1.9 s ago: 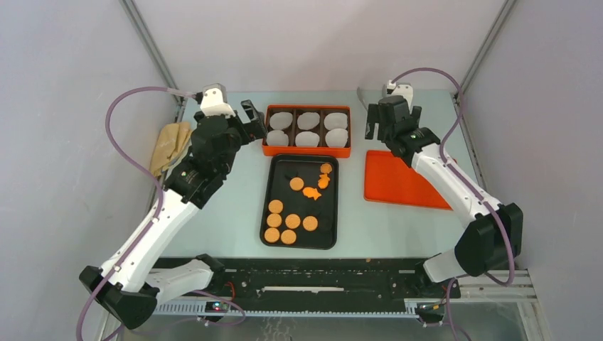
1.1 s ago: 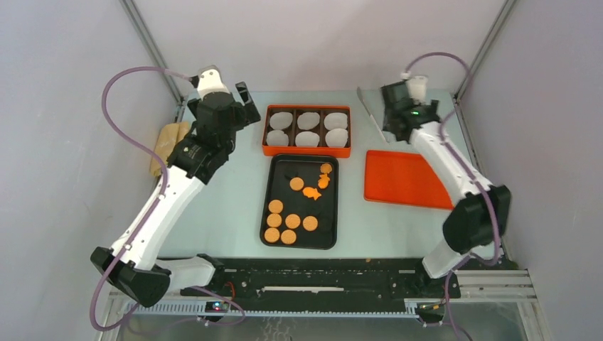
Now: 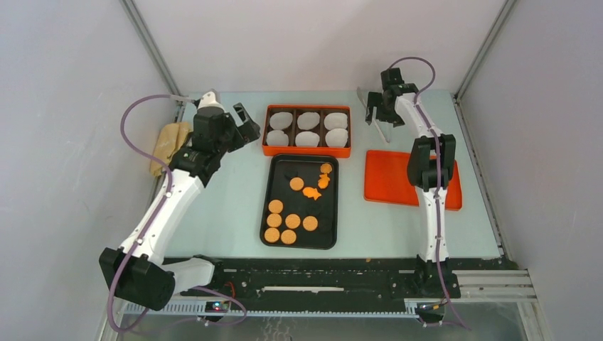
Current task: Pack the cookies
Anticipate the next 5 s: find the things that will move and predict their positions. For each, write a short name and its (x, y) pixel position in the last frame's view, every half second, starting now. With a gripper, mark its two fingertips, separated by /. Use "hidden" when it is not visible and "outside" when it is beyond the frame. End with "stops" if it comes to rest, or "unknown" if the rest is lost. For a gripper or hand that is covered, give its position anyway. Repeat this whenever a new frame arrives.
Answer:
metal tongs: (377, 115) (377, 115) (377, 115) (381, 119) (383, 137) (382, 152) (382, 152) (384, 151) (373, 141) (362, 163) (342, 196)
orange lid: (413, 180) (413, 180) (413, 180) (413, 180) (414, 192) (415, 204) stops
left gripper: (202, 114)/(237, 105) (210, 113)/(248, 108) (216, 115)/(253, 113) (221, 119)/(258, 120) (224, 128)/(260, 129) (224, 133)/(260, 134) (225, 134)/(261, 135) (234, 129)/(269, 131) (248, 94)/(284, 92) (242, 106)/(279, 107) (228, 118)/(264, 120)
right gripper: (368, 122)/(398, 126) (368, 124)/(396, 128) (367, 127)/(393, 131) (373, 133)/(390, 135) (377, 151)/(391, 153) (366, 159)/(394, 162) (371, 158)/(389, 160) (379, 157)/(390, 158) (367, 150)/(384, 151) (358, 175)/(374, 172) (341, 210)/(354, 202)

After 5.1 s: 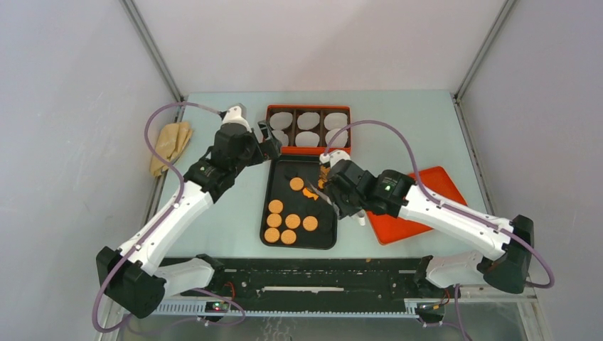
metal tongs: (338, 201) (320, 203) (315, 204) (310, 199) (301, 170) (293, 142) (290, 135) (291, 131) (293, 132) (297, 135) (298, 135)
round orange cookie: (297, 184) (297, 184) (295, 183) (292, 182) (287, 157) (282, 130) (279, 123) stops
left gripper: (225, 120)/(262, 122) (219, 124)/(256, 125) (219, 124)/(256, 126) (216, 126)/(254, 127) (209, 128)/(248, 128) (204, 129)/(244, 130) (204, 129)/(243, 130) (201, 131)/(240, 132) (201, 132)/(242, 133) stops
right gripper: (338, 216)/(351, 207) (318, 215)/(330, 206) (313, 215)/(325, 206) (308, 207)/(320, 200) (300, 180)/(311, 174) (292, 153)/(303, 148) (288, 146)/(299, 141) (289, 142)/(301, 138) (290, 141)/(306, 135) (291, 141)/(314, 129) (292, 144)/(318, 129)

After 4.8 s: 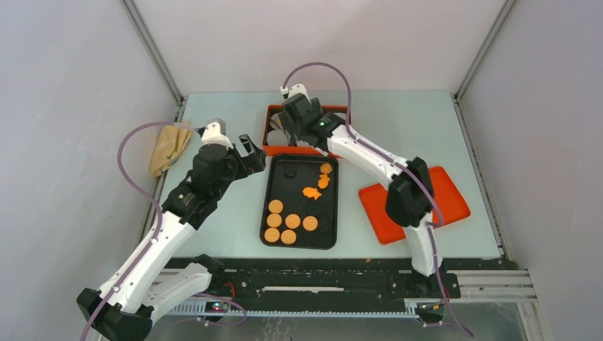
metal tongs: (298, 135) (298, 135) (298, 135) (298, 135) (298, 135) (300, 136) (299, 134) (300, 122) (308, 143) (315, 171) (313, 187)
right gripper: (290, 144)/(318, 127) (296, 144)/(318, 132) (296, 140)/(318, 131) (294, 142)/(315, 132) (293, 146)/(310, 138) (298, 145)/(309, 138) (298, 144)/(309, 137) (300, 136)/(312, 129) (308, 157)/(321, 149) (314, 185)/(327, 176) (311, 199)/(323, 191)

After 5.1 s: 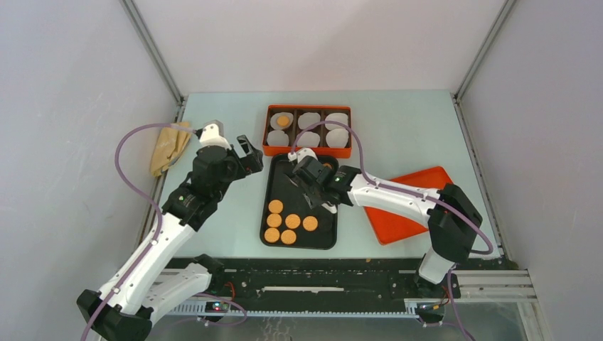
metal tongs: (312, 191) (312, 190) (304, 181) (300, 157) (298, 148) (295, 148) (292, 149) (298, 152) (308, 196) (312, 223) (308, 224)
round black cookie: (290, 173) (291, 171) (287, 169) (282, 141) (283, 136) (281, 138) stops
right gripper: (310, 203)/(322, 195) (310, 199)/(321, 191) (303, 189)/(315, 182) (299, 170)/(311, 163) (297, 159)/(308, 153) (294, 160)/(306, 153) (291, 160)/(304, 153) (297, 166)/(310, 159) (310, 212)/(322, 202) (313, 237)/(324, 227) (309, 237)/(320, 227)

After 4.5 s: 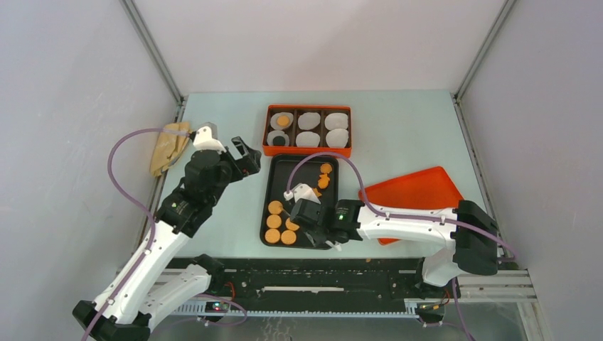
metal tongs: (312, 225) (307, 224) (303, 222) (301, 207) (305, 176) (313, 154) (314, 152) (317, 157) (318, 189) (327, 231) (327, 245)
round orange cookie: (275, 207) (276, 204) (277, 201) (279, 187) (288, 159) (302, 141) stops
right gripper: (313, 239)/(324, 229) (309, 237)/(320, 227) (304, 234)/(315, 225) (304, 220)/(314, 211) (307, 189)/(318, 182) (311, 166)/(323, 161) (311, 164)/(325, 158) (313, 171)/(328, 165) (319, 207)/(333, 197) (328, 246)/(340, 236) (330, 260)/(341, 250)

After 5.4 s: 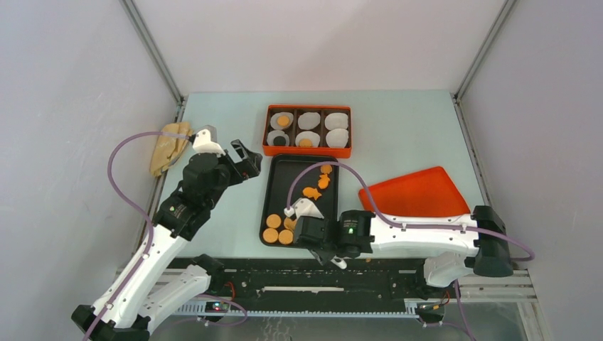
metal tongs: (316, 242) (311, 236) (311, 195) (312, 149) (313, 135) (315, 132) (321, 131) (321, 185) (330, 233) (329, 248) (326, 241)
round orange cookie: (290, 223) (287, 216) (292, 173) (301, 131) (305, 121) (308, 122) stops
right gripper: (320, 258)/(331, 248) (314, 251)/(324, 242) (314, 208)/(325, 200) (311, 160)/(322, 155) (311, 145)/(323, 141) (312, 143)/(325, 138) (318, 144)/(332, 139) (320, 200)/(334, 193) (331, 248)/(345, 239) (329, 260)/(342, 251) (325, 254)/(339, 245)

